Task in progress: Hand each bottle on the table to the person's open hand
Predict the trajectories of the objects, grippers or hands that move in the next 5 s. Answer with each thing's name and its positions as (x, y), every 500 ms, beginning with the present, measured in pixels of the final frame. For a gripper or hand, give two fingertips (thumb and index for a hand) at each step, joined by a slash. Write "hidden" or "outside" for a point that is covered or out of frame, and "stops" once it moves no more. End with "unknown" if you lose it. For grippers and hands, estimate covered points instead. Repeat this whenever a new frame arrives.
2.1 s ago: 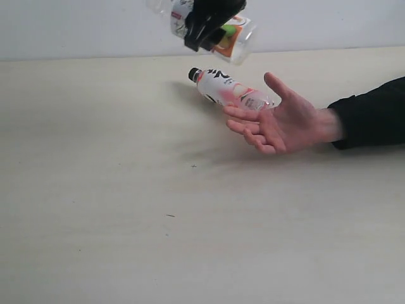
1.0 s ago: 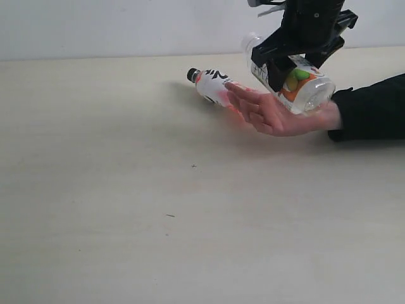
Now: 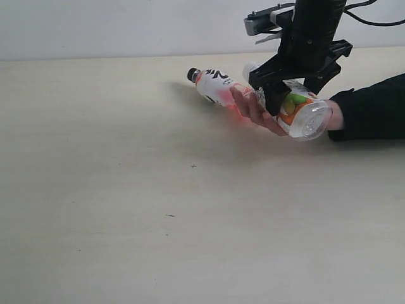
clear bottle with fruit label: (290, 105) (287, 105) (284, 105) (328, 64) hidden hidden hidden hidden hidden hidden hidden
person's hand: (273, 65)/(231, 88) (272, 63)/(231, 88) (272, 62)/(232, 88) (310, 15)/(291, 31) outside outside outside outside outside outside outside
robot's right gripper: (271, 114)/(306, 100) (269, 112)/(308, 96) (277, 68)/(325, 45) outside outside outside outside outside outside outside outside

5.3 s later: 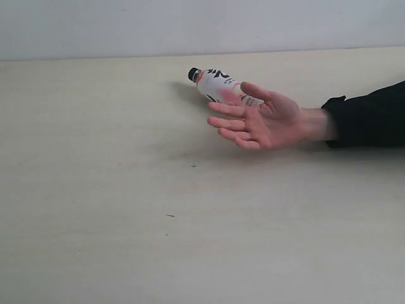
person's hand: (242, 85)/(209, 105) (237, 90)/(205, 113) (234, 95)/(201, 121) (233, 98)/(200, 123) (235, 99)/(201, 121) (235, 98)/(202, 120) (235, 96)/(203, 119) (235, 97)/(204, 118) stops
robot's right gripper: outside outside (323, 35)/(324, 35) (289, 21)/(289, 21) (276, 36)/(276, 36) (254, 25)/(254, 25) (234, 36)/(242, 31) (220, 71)/(244, 48) (222, 93)/(242, 69) (220, 105)/(240, 82) (220, 114)/(239, 92)

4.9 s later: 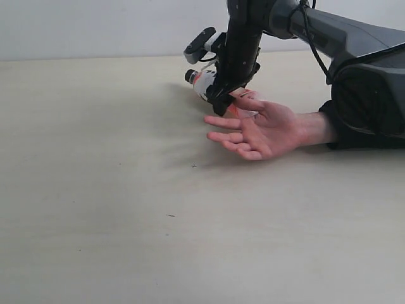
pink bottle with black cap: (228, 96) (224, 73) (222, 51) (231, 34) (252, 47) (264, 92) (265, 115) (264, 116) (261, 117) (263, 103) (266, 85)
person's hand: (235, 101)/(204, 119) (236, 98)/(204, 119) (236, 97)/(204, 116) (244, 84)/(205, 102) (246, 82)/(206, 98) (248, 86)/(207, 100) (254, 87)/(208, 102) (259, 85)/(210, 99) (256, 79)/(211, 99) (257, 68)/(218, 86) (260, 53)/(227, 66)
robot's right gripper: (220, 114)/(239, 91) (222, 104)/(235, 89) (216, 65)/(233, 50) (222, 46)/(242, 32) (236, 49)/(260, 40) (249, 106)/(274, 100) (244, 119)/(270, 114) (232, 121)/(270, 113) (231, 113)/(269, 106) (238, 72)/(278, 61) outside

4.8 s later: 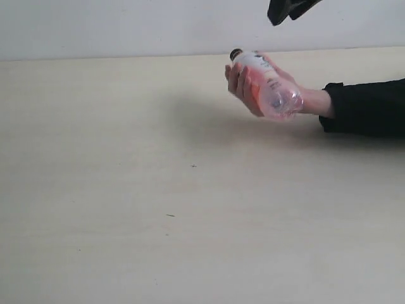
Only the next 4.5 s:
robot's right gripper: (270, 23)/(290, 17) (371, 14)/(371, 14) (393, 76)/(393, 76) (396, 70)/(396, 70) outside outside outside stops

